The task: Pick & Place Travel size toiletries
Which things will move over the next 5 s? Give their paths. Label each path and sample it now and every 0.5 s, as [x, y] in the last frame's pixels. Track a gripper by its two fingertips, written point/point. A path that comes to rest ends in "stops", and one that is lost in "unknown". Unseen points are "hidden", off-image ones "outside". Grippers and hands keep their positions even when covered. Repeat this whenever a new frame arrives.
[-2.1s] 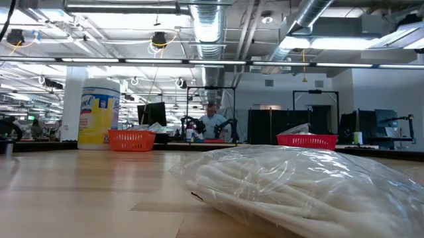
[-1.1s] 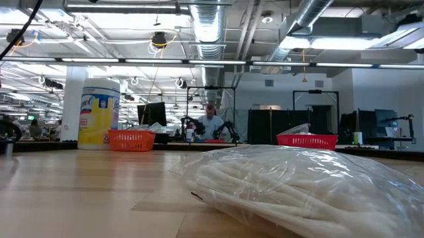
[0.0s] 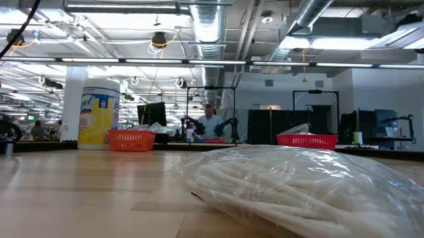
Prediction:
dark toiletry packet: hidden hidden hidden hidden hidden [178, 32] [108, 68] [44, 54] hidden hidden hidden
robot's left gripper: outside outside outside outside outside [188, 22]/[189, 22] [131, 69]/[131, 69] [35, 64]/[35, 63] outside outside outside

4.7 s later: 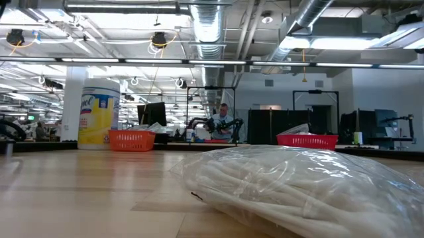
robot's left gripper: outside outside outside outside outside outside outside [142, 43]/[146, 35] outside outside outside
robot's right gripper: outside outside outside outside outside outside outside outside outside/[295, 5] [287, 10]/[283, 19] [291, 25]/[282, 32]

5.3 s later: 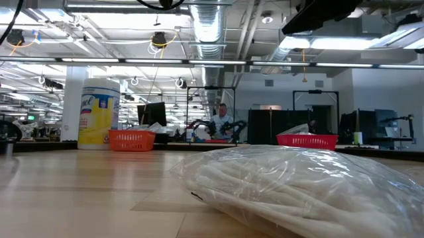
robot's right gripper: [292, 27]/[284, 32] [313, 32]/[303, 38] [394, 31]/[370, 42] outside outside outside outside outside outside outside outside

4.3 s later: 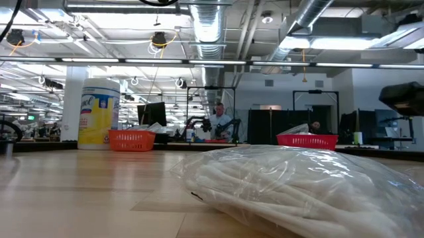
clear packet with blue toiletry: hidden hidden hidden [346, 96] [335, 28] hidden hidden hidden hidden [269, 1] [265, 2]
robot's left gripper: outside outside outside outside outside outside outside [260, 3]/outside [268, 25]/[267, 8] [269, 13]/outside [269, 13]/outside
robot's right gripper: outside outside outside [368, 118]/[367, 117] [317, 12]/[317, 13] outside outside outside outside [294, 2]/outside [283, 11]/[282, 8]

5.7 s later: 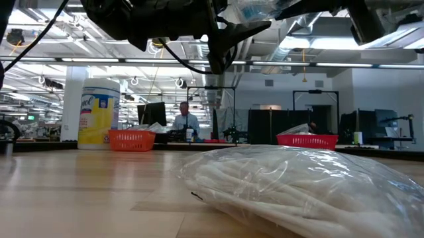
clear packet with blue toiletry: [256, 8] [255, 6] [255, 18] [255, 20] [255, 22] [246, 33] [223, 58] [179, 70] [161, 93] [148, 118] [142, 131]
robot's left gripper: [270, 21]/outside [270, 18]/outside [269, 9]/[269, 7] [269, 7]/[269, 5] [270, 3]/[270, 2] [270, 16]/[270, 15] [227, 58]/[227, 57] [174, 68]/[175, 68] [153, 92]/[153, 92] [149, 121]/[150, 121] [141, 132]/[142, 132]
robot's right gripper: [275, 18]/[274, 16] [271, 13]/[270, 10] [272, 15]/[270, 9] [273, 14]/[270, 7] [292, 6]/outside outside outside outside outside outside outside

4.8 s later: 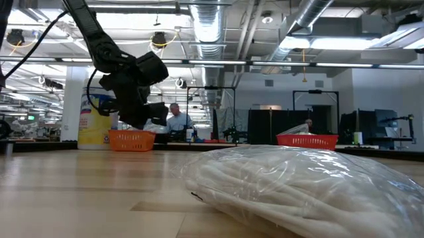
robot's left gripper: [141, 125]/[142, 125] [140, 135]/[143, 135] [136, 129]/[148, 131] [151, 94]/[164, 92] [169, 86]/[180, 81] [181, 69]/[187, 62] [221, 83]/[222, 81] [258, 116]/[258, 116] [223, 160]/[223, 160] [261, 92]/[261, 92] [300, 178]/[300, 178]

